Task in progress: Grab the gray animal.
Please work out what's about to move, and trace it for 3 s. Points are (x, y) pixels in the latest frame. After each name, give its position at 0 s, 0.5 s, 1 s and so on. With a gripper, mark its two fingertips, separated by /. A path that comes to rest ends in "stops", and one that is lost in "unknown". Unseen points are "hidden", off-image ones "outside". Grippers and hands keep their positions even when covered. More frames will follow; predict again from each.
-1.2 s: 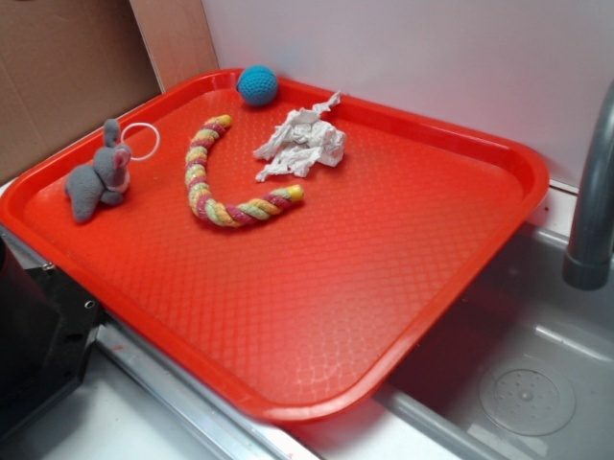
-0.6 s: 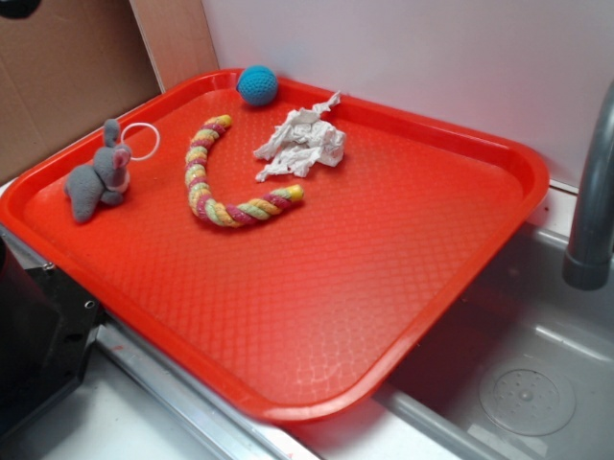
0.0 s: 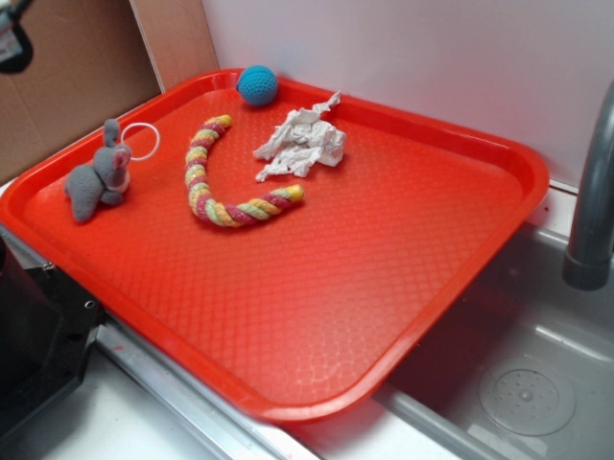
gray plush rabbit: (99, 178) (99, 178) (99, 178) (99, 177) (99, 166) (100, 134) (104, 96)
robot's right gripper: (2, 29)/(25, 57) (37, 85)/(45, 110) (71, 136)/(83, 168) (88, 180)/(104, 215) (96, 179)/(112, 206) (84, 146)/(116, 171) (103, 102)/(148, 122)

